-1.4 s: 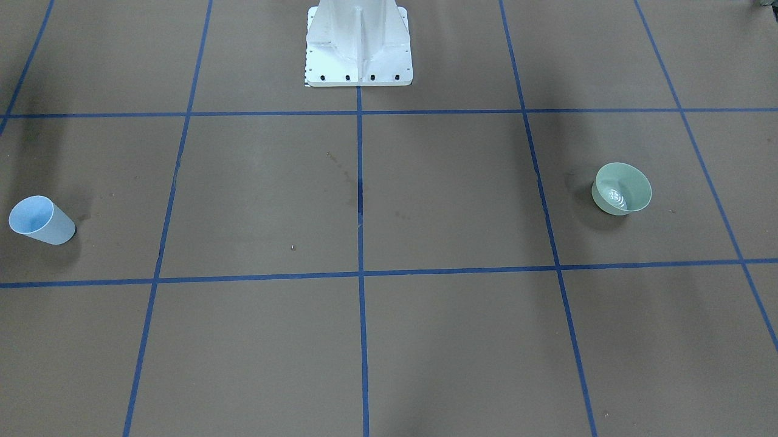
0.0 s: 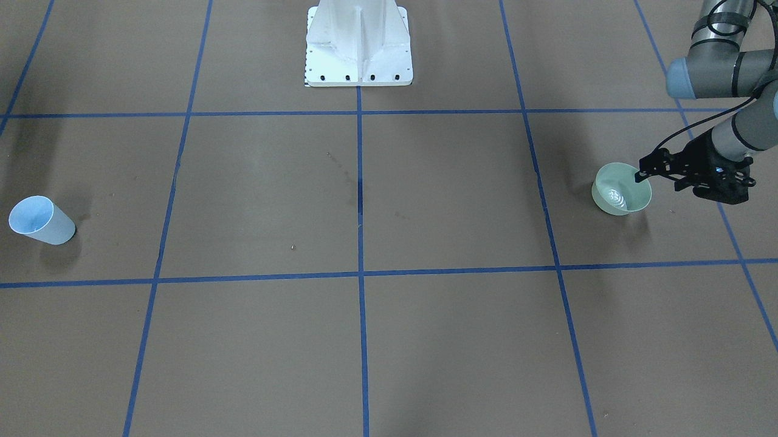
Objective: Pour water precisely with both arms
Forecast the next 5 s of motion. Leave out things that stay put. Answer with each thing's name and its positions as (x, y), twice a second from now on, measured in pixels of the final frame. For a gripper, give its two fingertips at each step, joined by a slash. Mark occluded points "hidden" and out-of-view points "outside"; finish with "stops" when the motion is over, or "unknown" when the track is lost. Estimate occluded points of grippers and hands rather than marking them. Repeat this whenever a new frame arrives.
pale green bowl: (621, 189) (608, 193) (594, 197) (559, 198) (449, 186) (367, 177) (355, 178) stops
robot's left gripper: (671, 190)/(634, 181) (658, 199)/(630, 192) (638, 198)/(637, 197) (585, 204)/(585, 204) (451, 187)/(450, 187) (393, 174)/(392, 174) (384, 174)/(383, 174) (386, 177)/(380, 177) (400, 171)/(361, 171) (406, 169)/(363, 168) (410, 170)/(368, 170)

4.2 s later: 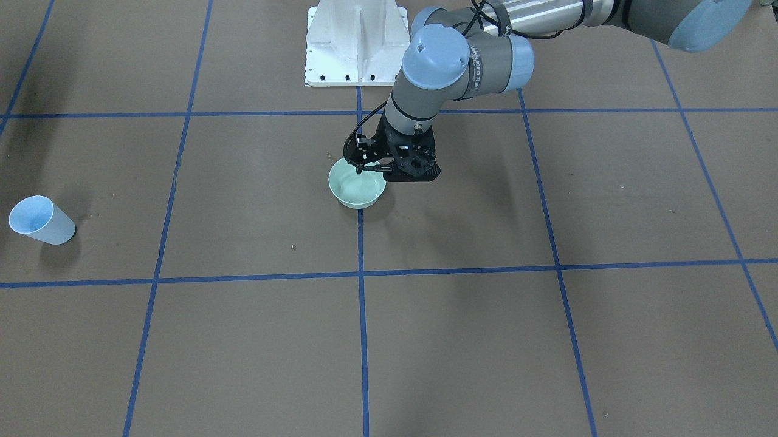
light blue cup: (41, 220) (41, 220) (41, 220) (41, 220) (41, 220) (41, 220) (41, 220) (41, 220) (41, 220) (60, 224) (118, 222)
robot's left gripper: (403, 169)/(361, 169) (407, 169)/(364, 169) (411, 170)/(368, 170) (414, 171)/(372, 171) (416, 171)/(373, 171) (416, 171)/(374, 171) (417, 171)/(374, 172) (417, 172)/(374, 172) (418, 172)/(375, 173) (419, 173)/(376, 173) (450, 180)/(406, 180)
robot's right gripper: outside outside (6, 142)/outside (38, 167)/outside (50, 183)/(7, 207) (57, 191)/(13, 214) (61, 200)/(17, 223) (66, 206)/(22, 230) (67, 212)/(22, 236) (70, 217)/(37, 236) (127, 228)/(93, 248)

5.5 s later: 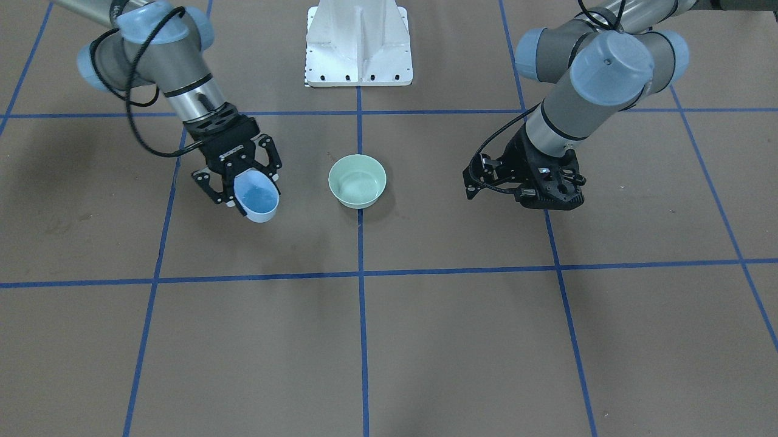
light blue cup: (257, 195) (285, 180) (313, 165) (324, 157) (319, 157) (316, 157) stops
robot's left gripper: (513, 196)/(469, 194) (540, 203)/(497, 198) (547, 203)/(503, 198) (551, 202)/(508, 198) (552, 201)/(509, 198) (552, 201)/(510, 198) (556, 200)/(513, 197) stops
robot's right gripper: (273, 196)/(243, 214) (320, 164)/(295, 178) (332, 154)/(308, 167) (334, 156)/(313, 169) (326, 154)/(308, 168) (320, 154)/(305, 168) stops

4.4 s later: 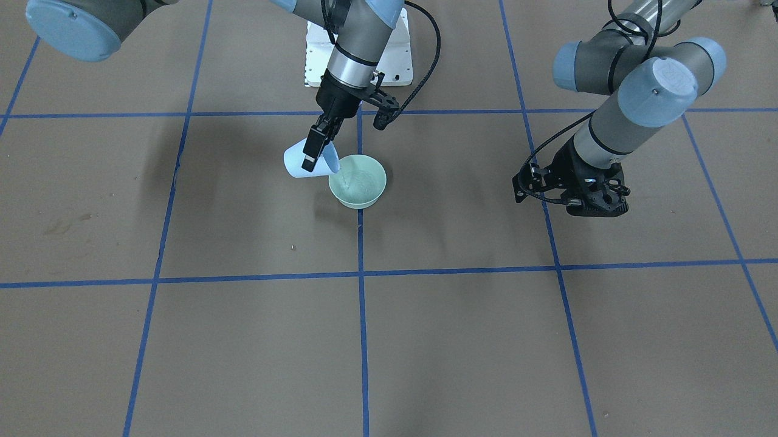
light blue cup: (311, 158) (312, 158) (313, 159) (318, 157) (323, 155) (313, 150) (274, 145) (207, 151) (126, 174) (80, 194) (51, 214)
robot's right gripper: (317, 156)/(307, 169) (317, 157)/(307, 169) (318, 157)/(308, 170) (321, 157)/(311, 170) (333, 159)/(318, 171) (329, 149)/(308, 162) (292, 147)/(262, 159) (227, 154)/(190, 164) (135, 178)/(97, 188) (87, 209)/(49, 219) (67, 220)/(32, 229)

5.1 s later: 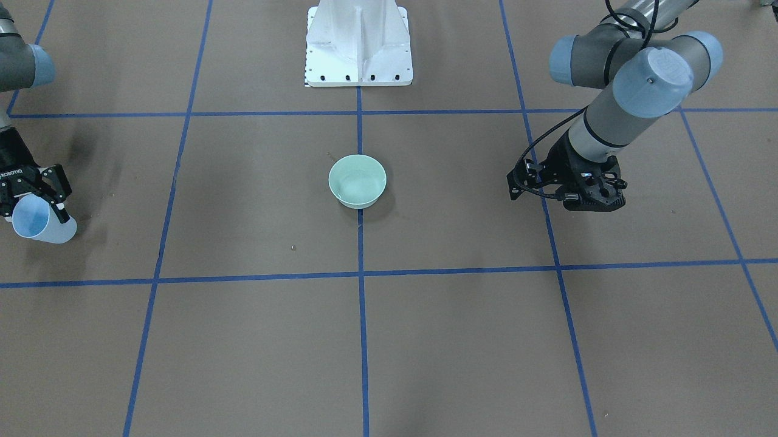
robot's left gripper: (556, 196)/(513, 195) (555, 197)/(513, 195) (554, 197)/(512, 195) (528, 190)/(487, 190) (481, 173)/(440, 174) (442, 153)/(402, 154) (411, 156)/(372, 156) (411, 171)/(373, 172) (405, 174)/(376, 175) (390, 176)/(379, 176) (388, 178)/(387, 178)
robot's right gripper: (64, 221)/(29, 230) (60, 223)/(25, 232) (61, 223)/(21, 233) (66, 218)/(18, 231) (52, 213)/(4, 227) (24, 211)/outside outside outside outside outside outside

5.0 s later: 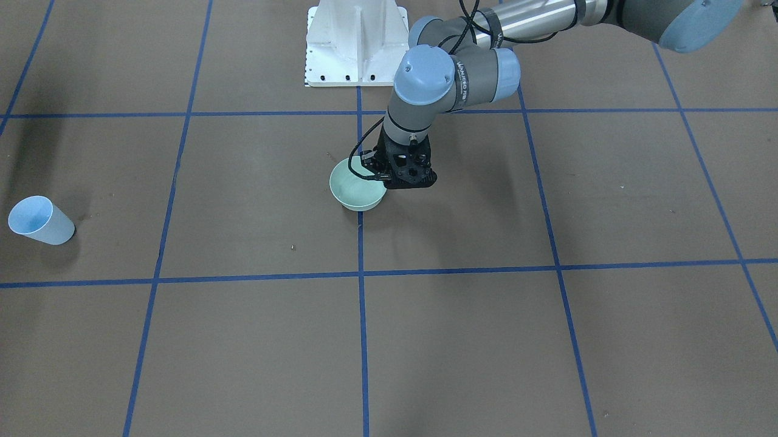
pale green bowl: (359, 183) (452, 182) (529, 183) (575, 188) (620, 193) (640, 197) stops
robot's left gripper: (388, 178)/(387, 178) (453, 180)/(453, 180) (587, 176)/(586, 176) (656, 182)/(656, 182) (666, 190)/(665, 190) (668, 194)/(665, 193) (730, 191)/(691, 186) outside outside stops

